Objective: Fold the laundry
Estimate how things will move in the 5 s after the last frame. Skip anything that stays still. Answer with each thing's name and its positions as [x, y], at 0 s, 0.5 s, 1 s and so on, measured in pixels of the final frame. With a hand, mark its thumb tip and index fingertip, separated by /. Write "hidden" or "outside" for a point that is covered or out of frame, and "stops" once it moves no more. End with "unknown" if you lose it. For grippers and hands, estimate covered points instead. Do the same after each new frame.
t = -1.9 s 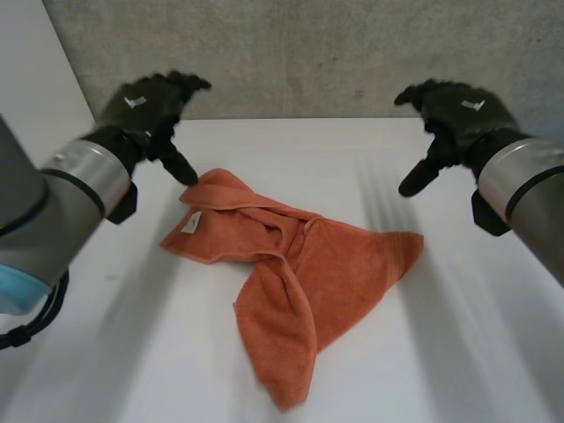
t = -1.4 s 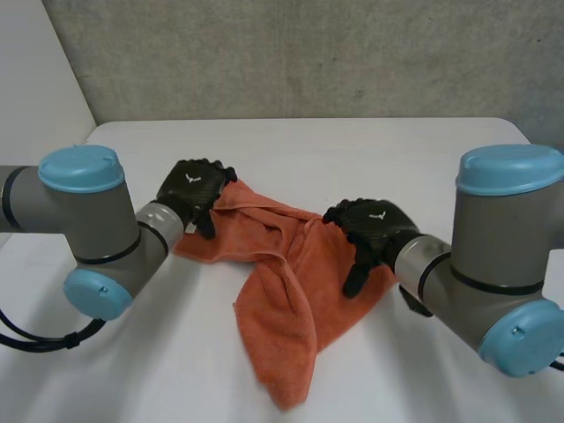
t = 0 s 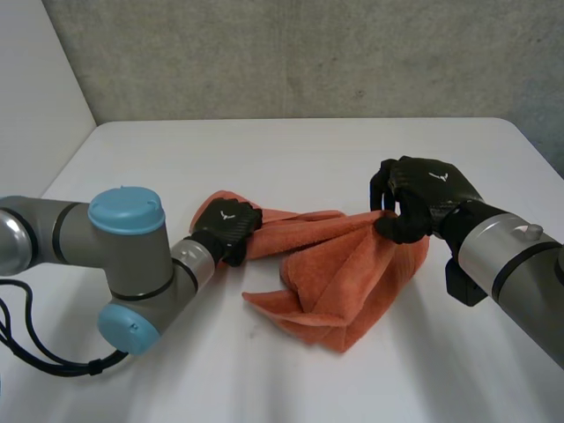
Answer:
orange towel: [314, 263] [316, 167] [282, 213] [256, 208] [261, 201] [260, 197] [286, 250] [296, 275] [295, 278] [291, 276] [294, 236]
left hand: [238, 261]/[256, 229] [206, 85]/[225, 48] [197, 173]/[218, 141] [178, 119]/[199, 95] [208, 62]/[233, 39] [206, 35]/[231, 7] [194, 140]/[213, 115] [176, 187]/[193, 165] [165, 195]/[179, 173] [161, 203]/[175, 181] [143, 179]/[156, 156]
right hand: [377, 226]/[376, 210] [403, 79]/[397, 58] [384, 204]/[376, 187] [393, 258]/[389, 197] [307, 312]/[321, 244] [323, 277]/[327, 240] [355, 267]/[336, 216] [379, 302]/[354, 245] [387, 349]/[369, 295] [404, 326]/[396, 284] [423, 261]/[416, 227]

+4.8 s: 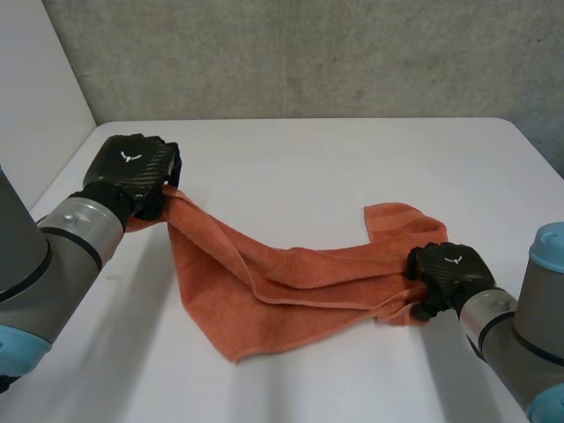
orange towel: [289, 276] [302, 177] [312, 109] [308, 159] [303, 209] [301, 237] [299, 251] [298, 264] [292, 249] [287, 234] [283, 223]
left hand: [159, 208]/[173, 186] [118, 137]/[130, 111] [89, 91]/[99, 63] [107, 148]/[118, 122] [125, 205]/[136, 181] [130, 235]/[142, 211] [126, 245]/[140, 222] [123, 256]/[138, 233] [127, 259]/[142, 235] [131, 262]/[145, 236] [135, 269]/[148, 242]
right hand: [415, 312]/[412, 278] [434, 186]/[423, 151] [449, 102]/[432, 66] [447, 189]/[428, 147] [444, 276]/[424, 228] [456, 300]/[434, 255] [479, 281]/[454, 248] [501, 263]/[474, 240] [485, 260]/[462, 233] [470, 257]/[450, 226] [460, 256]/[442, 224]

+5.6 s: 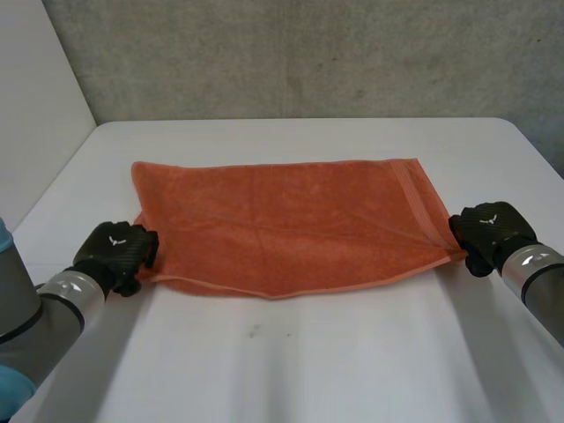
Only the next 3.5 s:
orange towel: [287, 226] [294, 239] [301, 251] [308, 264] [308, 250] [308, 239] [309, 239] [314, 240]
left hand: [135, 288]/[149, 265] [130, 283]/[147, 260] [126, 277]/[145, 255] [122, 271]/[144, 249] [142, 226]/[169, 178] [159, 198]/[188, 125] [165, 231]/[181, 141] [164, 240]/[181, 151]
right hand: [473, 267]/[458, 240] [488, 271]/[466, 241] [503, 275]/[474, 243] [518, 278]/[482, 245] [490, 227]/[466, 173] [471, 206]/[455, 138] [488, 280]/[469, 232] [512, 264]/[503, 241]

